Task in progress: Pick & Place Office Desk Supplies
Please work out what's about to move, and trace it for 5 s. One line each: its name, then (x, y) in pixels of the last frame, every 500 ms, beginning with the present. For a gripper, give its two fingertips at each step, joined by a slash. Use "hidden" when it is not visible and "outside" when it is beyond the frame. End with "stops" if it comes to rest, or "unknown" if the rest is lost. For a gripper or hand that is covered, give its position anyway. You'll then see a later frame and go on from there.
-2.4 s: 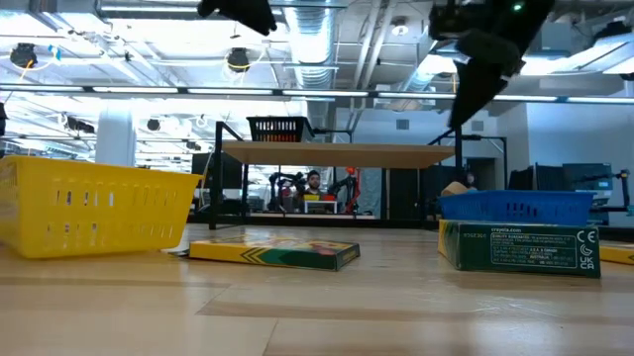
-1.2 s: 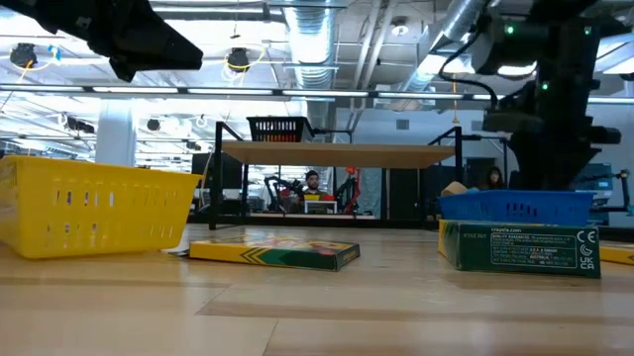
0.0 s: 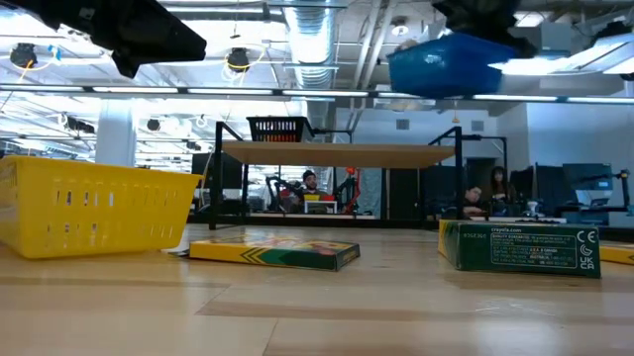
blue plastic basket: (451, 66) (402, 106) (405, 125) (411, 131) stops
robot's left gripper: (206, 55)/(207, 46) (208, 50)/(209, 41) (205, 46)/(205, 37) (205, 47)/(205, 37) (204, 47)/(204, 38) (204, 18)/(198, 8) (320, 109)/(315, 107) (379, 136)/(384, 126) (402, 207)/(408, 196) (412, 202)/(428, 182) (417, 196)/(438, 170)
robot's right gripper: (461, 86)/(461, 86) (414, 114)/(414, 114) (419, 129)/(419, 129) (428, 132)/(433, 133) (429, 128)/(438, 128) (430, 54)/(435, 60) (507, 27)/(501, 37) outside (603, 183)/(603, 194) (591, 193)/(595, 203) (556, 206)/(562, 218)

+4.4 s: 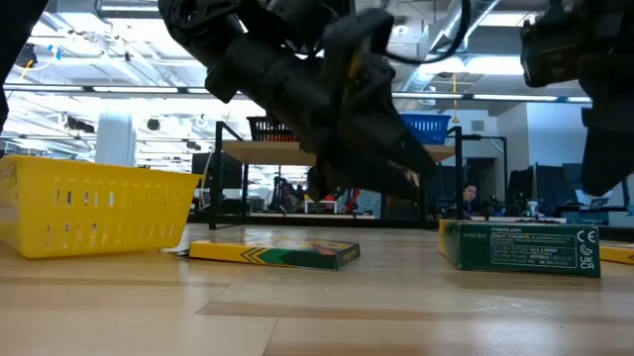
Crayola 24 crayon box: (516, 246) (516, 246) (523, 246) (542, 246) (542, 246) (542, 246) (542, 246) (539, 246) (525, 246) (518, 245) (514, 241)
robot's left gripper: (421, 192)/(434, 170) (418, 195)/(438, 169) (435, 250)/(455, 229) (446, 233)/(464, 210) (447, 230)/(464, 209) (445, 233)/(458, 218) (452, 226)/(452, 225) (439, 242)/(439, 242) (439, 240)/(439, 240) stops
robot's right gripper: (587, 180)/(589, 190) (562, 205)/(568, 218) (557, 205)/(563, 217) (563, 210)/(570, 222) (584, 222)/(592, 234) (603, 271)/(604, 272) (603, 264)/(603, 264) (597, 263)/(597, 263) (566, 256)/(566, 256) (560, 252)/(560, 252) (550, 250)/(550, 250)

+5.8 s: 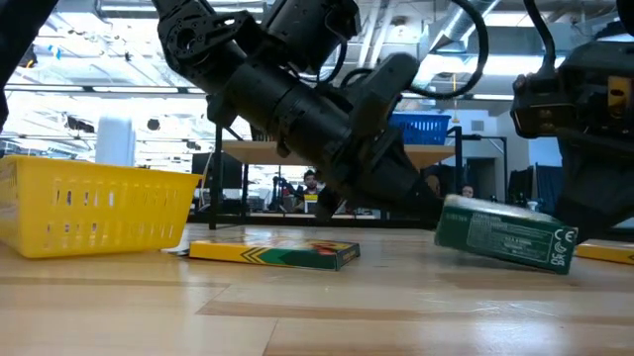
Crayola 24 crayon box: (506, 233) (503, 219) (477, 196) (461, 184) (436, 165) (404, 136) (391, 127) (373, 110) (353, 97) (332, 88) (311, 80)
robot's left gripper: (444, 217)/(444, 217) (442, 214)/(442, 214) (444, 174)/(444, 174) (438, 173)/(438, 173) (416, 147)/(416, 147) (388, 133)/(388, 133) (382, 139)/(382, 139) (362, 100)/(362, 100) (354, 100)/(354, 100) (339, 85)/(339, 85) (322, 82)/(322, 82)
robot's right gripper: (538, 241)/(538, 241) (530, 210)/(530, 210) (517, 202)/(517, 202) (504, 187)/(504, 187) (473, 172)/(473, 172) (430, 133)/(430, 133) (411, 115)/(411, 115) (400, 110)/(400, 110) (387, 97)/(387, 98) (373, 82)/(373, 82) (355, 80)/(355, 80)

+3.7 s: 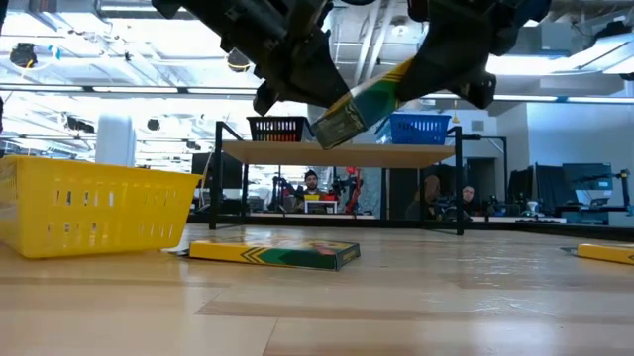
Crayola 24 crayon box: (366, 102) (344, 93) (323, 85) (302, 76) (256, 69) (226, 67) (197, 72) (174, 78) (160, 88) (140, 95) (119, 133)
robot's left gripper: (359, 102)/(359, 102) (348, 96)/(348, 96) (332, 76)/(332, 76) (309, 89)/(309, 89) (256, 60)/(256, 60) (233, 52)/(233, 52) (198, 61)/(198, 61) (177, 48)/(177, 48) (159, 79)/(159, 79) (133, 75)/(133, 75) (87, 93)/(87, 93)
robot's right gripper: (391, 102)/(391, 102) (377, 83)/(377, 83) (370, 79)/(370, 79) (326, 69)/(326, 69) (285, 78)/(285, 78) (264, 56)/(264, 56) (230, 87)/(230, 87) (215, 103)/(215, 103) (200, 107)/(200, 107) (193, 101)/(193, 101) (176, 110)/(176, 110)

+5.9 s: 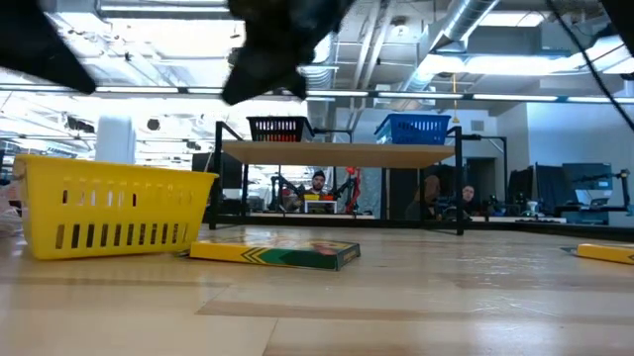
flat yellow and green Crayola box: (632, 257) (632, 257) (632, 257) (632, 257) (631, 257) (629, 257) (626, 257) (612, 257) (581, 256) (564, 257) (561, 257)
robot's left gripper: (98, 94)/(98, 94) (285, 64)/(285, 64) (374, 57)/(375, 53) (456, 148)/(469, 121) (516, 193)/(532, 163) (523, 210)/(540, 190) (529, 223)/(545, 210) (526, 222)/(540, 211) (480, 244)/(493, 238) (482, 243)/(495, 236) (485, 244)/(498, 235)
robot's right gripper: (220, 101)/(220, 101) (443, 169)/(443, 169) (585, 182)/(584, 184) outside outside outside outside outside outside (621, 245)/(622, 247) (598, 239)/(598, 242)

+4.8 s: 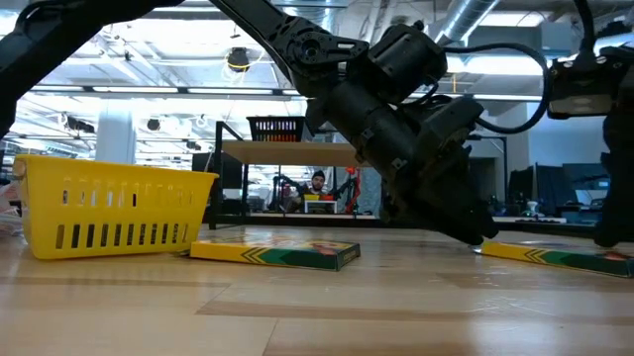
flat yellow and green Crayola box: (561, 257) (560, 257) (560, 257) (565, 259) (572, 261) (579, 263) (579, 263) (579, 263) (572, 259) (559, 249) (548, 258)
robot's left gripper: (484, 243)/(496, 236) (479, 251)/(492, 243) (479, 256)/(491, 250) (484, 259)/(484, 259) (493, 256)/(493, 256) (490, 256)/(500, 248) (489, 255)/(501, 245) (492, 253)/(504, 241) (499, 236)/(510, 222) (507, 208)/(517, 191) (511, 205)/(521, 188)
robot's right gripper: (602, 241)/(602, 244) (599, 239)/(599, 242) (594, 235)/(594, 239) (597, 233)/(596, 237) (617, 228)/(612, 232) outside outside outside outside outside outside

